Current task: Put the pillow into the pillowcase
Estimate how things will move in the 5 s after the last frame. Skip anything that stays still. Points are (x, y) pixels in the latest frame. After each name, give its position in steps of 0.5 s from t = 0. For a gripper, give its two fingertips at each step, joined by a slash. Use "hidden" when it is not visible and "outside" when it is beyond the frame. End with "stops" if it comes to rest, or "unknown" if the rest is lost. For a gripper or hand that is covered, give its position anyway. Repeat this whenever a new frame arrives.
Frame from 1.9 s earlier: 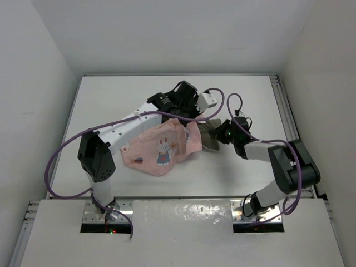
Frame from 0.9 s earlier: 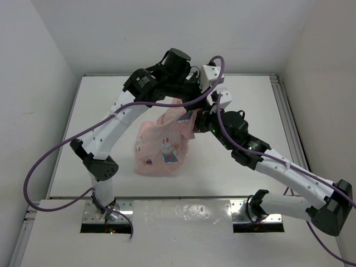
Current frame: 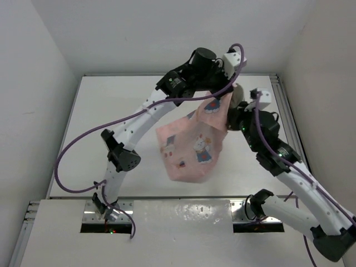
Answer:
pink bunny-print pillowcase: (196, 140) (219, 128) (177, 149) (145, 164) (167, 149) (179, 145) (177, 145) (177, 145) (177, 146) (178, 146) (181, 145)
small olive-brown pillow: (229, 108) (240, 98) (200, 124) (170, 147) (191, 150) (200, 152) (200, 152) (200, 152) (200, 152) (200, 152) hidden
robot's left gripper: (233, 89)/(234, 90) (248, 84)/(249, 85) (155, 120)/(156, 120) (160, 124)/(161, 125) (204, 116)/(206, 120) (202, 132)/(206, 142) (199, 150)/(202, 161) (195, 147)/(199, 158) (195, 147)/(198, 158) (181, 142)/(185, 153) (166, 145)/(169, 152)
robot's right gripper: (228, 108)/(230, 108) (235, 98)/(237, 98) (173, 133)/(174, 132) (166, 144)/(168, 144) (185, 145)/(198, 144) (221, 151)/(229, 154) (212, 154)/(224, 158) (211, 158)/(211, 158) (208, 161)/(209, 161) stops

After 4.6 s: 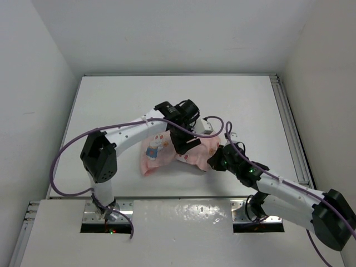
pink bunny-print pillowcase: (178, 146) (182, 145) (192, 134) (195, 128) (194, 126) stops
small olive-brown pillow: (200, 152) hidden hidden (206, 142) stops
robot's left gripper: (179, 142)/(183, 154) (166, 144)/(169, 150) (181, 121)/(185, 128) (184, 105)/(195, 122) (184, 112)/(192, 127) (190, 135)/(194, 147) (183, 142)/(188, 157) (192, 143)/(195, 153) (194, 149)/(194, 150) (190, 152)/(190, 153) (190, 150)/(191, 151)
robot's right gripper: (208, 160)/(208, 161) (208, 161)/(209, 161) (201, 160)/(201, 160) (186, 150)/(187, 150) (187, 149)/(187, 149) (189, 145)/(189, 145) (192, 144)/(192, 144) (195, 144)/(195, 144) (199, 144)/(213, 149) (215, 142)/(231, 148) (215, 152)/(230, 159)

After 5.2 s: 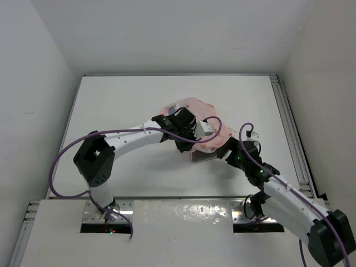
pink bunny-print pillowcase: (195, 125) (195, 125) (195, 125) (194, 124) (194, 131) (196, 144) (200, 150) (196, 139) (184, 127) (187, 132) (186, 130)
small olive-brown pillow: (206, 142) (206, 142) (206, 142) (208, 147) (207, 162) (205, 173) (205, 173) (196, 162) (195, 152) stops
robot's left gripper: (190, 150)/(190, 151) (189, 151)/(189, 152) (189, 151)/(189, 153) (190, 142)/(190, 143) (193, 120)/(193, 121) (188, 156)/(188, 157) (190, 157)/(190, 158) (190, 155)/(190, 157) (192, 146)/(192, 147) (191, 145)/(191, 146) (191, 143)/(192, 144)
robot's right gripper: (217, 150)/(230, 157) (226, 139)/(237, 148) (222, 136)/(225, 141) (229, 134)/(229, 134) (239, 122)/(239, 122) (231, 142)/(243, 149) (221, 157)/(226, 158) (204, 154)/(206, 155) (201, 121)/(217, 123) (220, 156)/(222, 156) (205, 164)/(216, 167)

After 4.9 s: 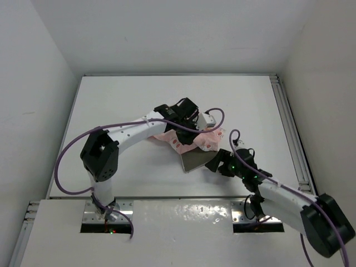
pink bunny-print pillowcase: (186, 131) (186, 129) (206, 125) (193, 128) (199, 135) (198, 149) (205, 154) (205, 155) (205, 156) (206, 150) (214, 118)
small olive-brown pillow: (197, 152) (196, 150) (214, 114) (213, 112) (218, 116) (217, 121) (219, 125) (219, 126) (219, 127) (218, 128) hidden
robot's left gripper: (191, 143)/(191, 144) (191, 142)/(191, 143) (203, 104)/(204, 105) (215, 98)/(216, 99) (220, 102)/(220, 103) (213, 94)/(213, 95) (212, 99)/(212, 100) (211, 107)/(211, 108) (212, 109)/(212, 111) (211, 110)/(211, 112) (198, 79)/(199, 81)
robot's right gripper: (206, 164)/(217, 168) (201, 154)/(202, 154) (210, 96)/(210, 96) (216, 90)/(216, 91) (212, 96)/(216, 96) (207, 108)/(225, 107) (219, 107)/(241, 105) (235, 97)/(254, 106) (233, 82)/(246, 96) (229, 104)/(229, 104) (257, 69)/(257, 69)

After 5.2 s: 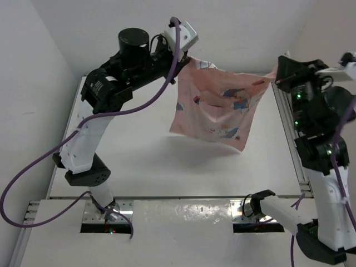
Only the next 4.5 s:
pink bunny-print pillowcase: (217, 105) (216, 106) (207, 97) (191, 70) (169, 102) (156, 132) (153, 138) (152, 140) (153, 145) (153, 145)
robot's left gripper: (189, 58)/(190, 59) (182, 65)/(183, 66) (167, 50)/(169, 51) (159, 24)/(161, 25) (141, 123)/(142, 125) (120, 172)/(120, 174) (116, 158)/(116, 176) (123, 124)/(130, 131) (118, 115)/(129, 121) (63, 96)/(83, 95)
robot's right gripper: (283, 56)/(283, 56) (269, 58)/(269, 59) (246, 42)/(247, 42) (247, 26)/(247, 26) (219, 135)/(220, 135) (197, 149)/(212, 149) (177, 160)/(193, 158) (187, 166)/(187, 166) (179, 165)/(197, 162) (254, 106)/(272, 119)

